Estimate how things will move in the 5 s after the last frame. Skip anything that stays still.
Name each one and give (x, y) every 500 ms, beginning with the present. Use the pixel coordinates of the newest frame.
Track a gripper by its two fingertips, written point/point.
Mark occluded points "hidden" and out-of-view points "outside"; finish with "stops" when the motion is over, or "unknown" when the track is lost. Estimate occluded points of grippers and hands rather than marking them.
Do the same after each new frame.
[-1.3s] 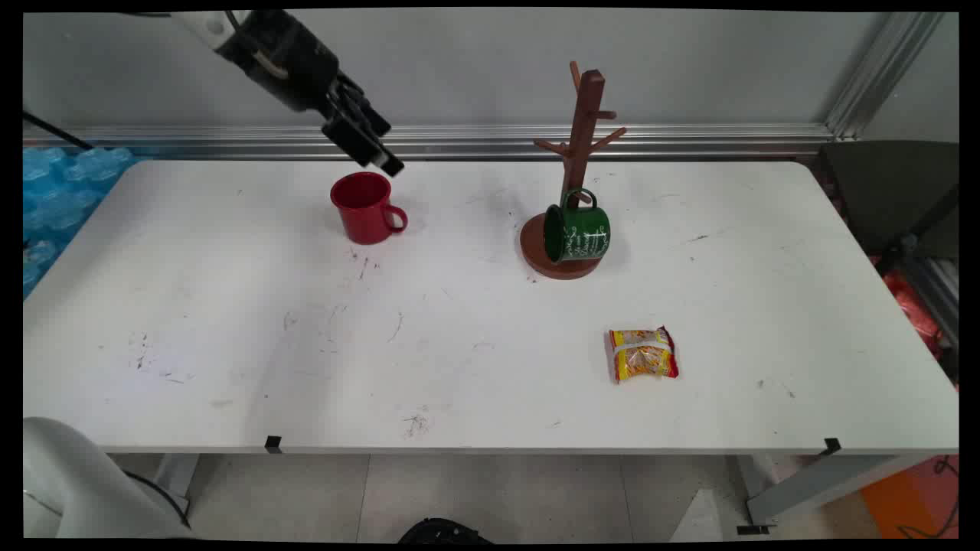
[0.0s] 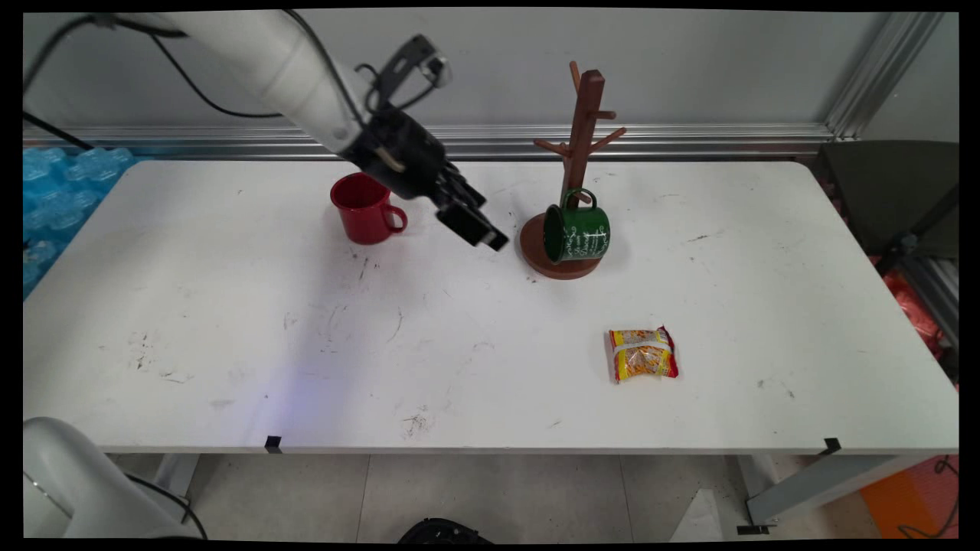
black robot gripper: (502, 245)/(481, 204) (536, 252)/(515, 217) (565, 254)/(544, 223) (583, 254)/(562, 223) (595, 254)/(573, 223) (603, 252)/(581, 224) (600, 248)/(587, 233) (598, 246)/(591, 239) (605, 247)/(596, 239) (606, 250)/(598, 243) (601, 256)/(593, 248)

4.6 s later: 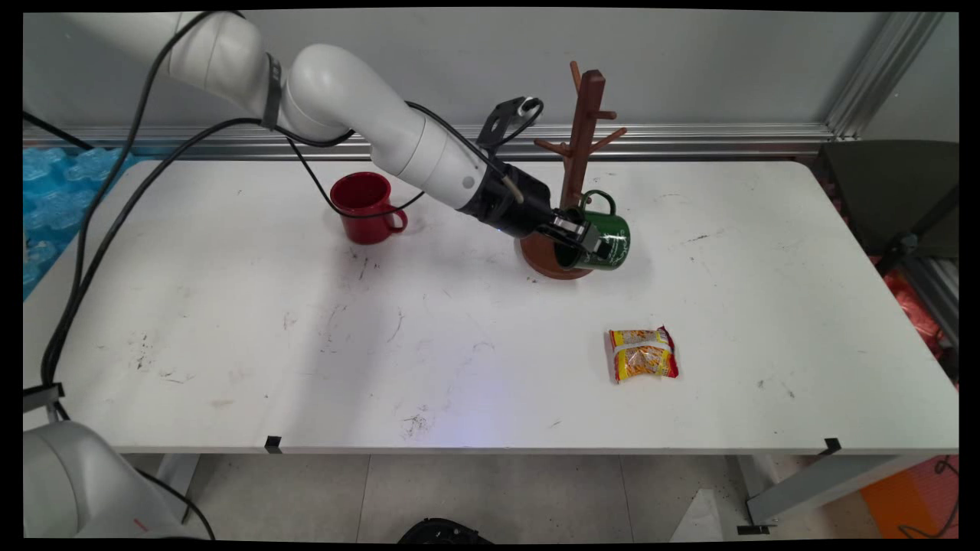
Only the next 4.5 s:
green mug: (594, 237) (588, 242) (563, 244) (509, 237) (464, 221) (430, 213) (398, 216) (371, 237) (357, 257) (353, 269)
black robot gripper: (606, 251)/(599, 243) (600, 258)/(592, 249) (570, 261)/(564, 251) (511, 255)/(508, 244) (463, 242)/(462, 229) (425, 235)/(426, 222) (391, 239)/(394, 225) (363, 258)/(367, 243) (348, 277)/(353, 262) (344, 289)/(349, 274)

